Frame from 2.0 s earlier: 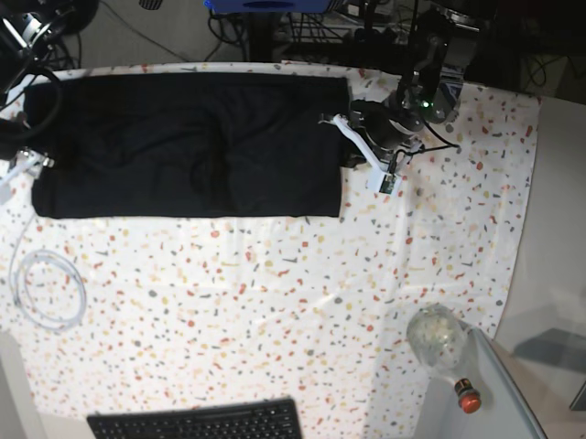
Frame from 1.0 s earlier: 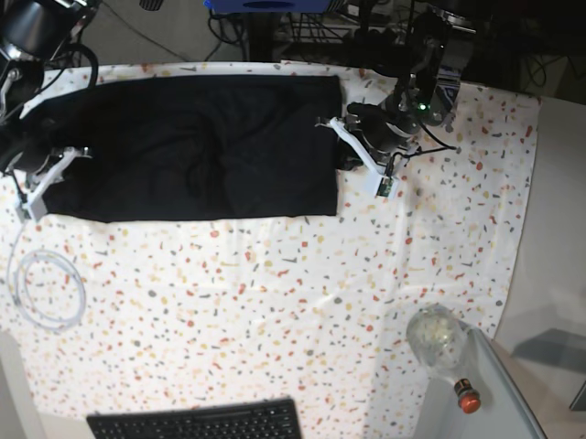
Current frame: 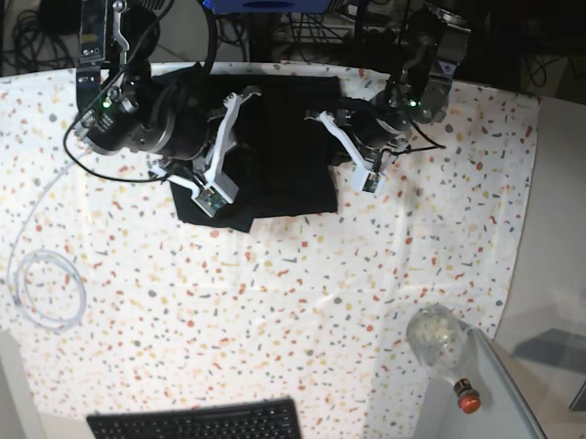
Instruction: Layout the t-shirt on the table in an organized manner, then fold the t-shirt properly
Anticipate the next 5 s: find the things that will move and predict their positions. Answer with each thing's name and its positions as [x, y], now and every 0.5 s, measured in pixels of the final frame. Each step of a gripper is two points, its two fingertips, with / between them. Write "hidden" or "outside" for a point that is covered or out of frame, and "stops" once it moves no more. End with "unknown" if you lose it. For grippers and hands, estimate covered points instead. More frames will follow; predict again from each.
black t-shirt: [249, 148] [254, 150] [257, 151] [256, 150] [256, 150] [256, 150] [256, 150] [256, 150] [273, 146] [281, 144] [281, 143]
robot's left gripper: [325, 159]/[324, 159] [322, 166]/[322, 166] [322, 165]/[322, 165] [364, 175]/[364, 175] [466, 140]/[466, 140] [480, 144]/[480, 144] stops
robot's right gripper: [254, 159]/[251, 161] [264, 168]/[261, 170] [292, 179]/[289, 181] [292, 173]/[290, 175] [300, 163]/[288, 170] [298, 175]/[286, 181] [301, 186]/[290, 193] [159, 192]/[158, 193] [227, 158]/[226, 158] [217, 167]/[217, 168] [274, 127]/[274, 127]

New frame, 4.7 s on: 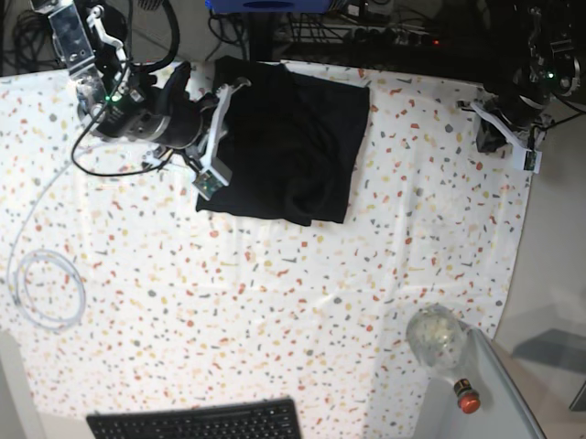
black t-shirt: [281, 144] [282, 142] [282, 141] [283, 140] [287, 143] [287, 144] [287, 144] [292, 150] [296, 158] [290, 162] [283, 166]
robot's left gripper: [481, 148]/[481, 148] [481, 148]/[481, 148] [540, 140]/[540, 140] [539, 127]/[538, 127] [498, 141]/[498, 141] [434, 170]/[402, 164] [361, 160]/[320, 152] [329, 161]/[325, 160] [326, 183]/[324, 179] [281, 214]/[281, 209] [276, 203]/[276, 199]
robot's right gripper: [238, 151]/[237, 151] [295, 129]/[294, 130] [329, 133]/[329, 134] [308, 193]/[307, 193] [354, 206]/[353, 206] [158, 218]/[157, 218] [156, 208]/[155, 208] [134, 214]/[134, 214] [96, 212]/[95, 212] [93, 193]/[93, 193] [94, 185]/[93, 185]

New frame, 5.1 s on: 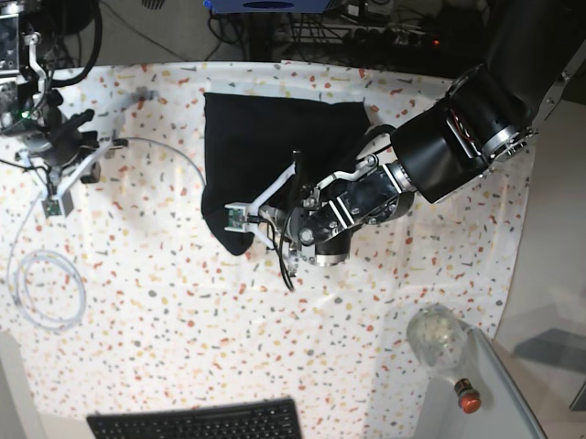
robot's left gripper: [277, 204]/[277, 199] [262, 260]/[266, 213] [293, 283]/[293, 282] [327, 135]/[327, 134] [347, 136]/[347, 136] [357, 109]/[357, 109] [366, 129]/[366, 129] [371, 126]/[371, 126] [423, 147]/[423, 147] [448, 133]/[448, 133] [340, 123]/[340, 123]
robot's right gripper: [94, 185]/[93, 185] [94, 185]/[94, 185] [133, 184]/[132, 184] [255, 134]/[254, 135] [252, 135]/[252, 136] [238, 124]/[237, 124] [241, 164]/[241, 164] [235, 177]/[234, 177] [215, 232]/[215, 233] [250, 243]/[249, 244] [244, 133]/[244, 133]

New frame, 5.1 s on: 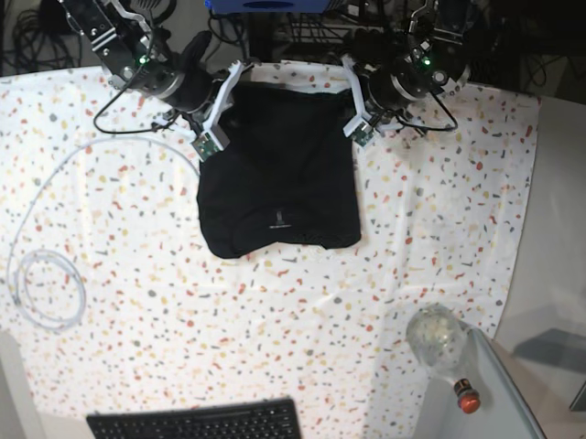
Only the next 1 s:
robot's left gripper: [343, 111]/[343, 111] [370, 131]/[370, 131] [416, 5]/[416, 5]
robot's right gripper: [243, 129]/[242, 130] [244, 140]/[243, 141] [111, 44]/[110, 44]

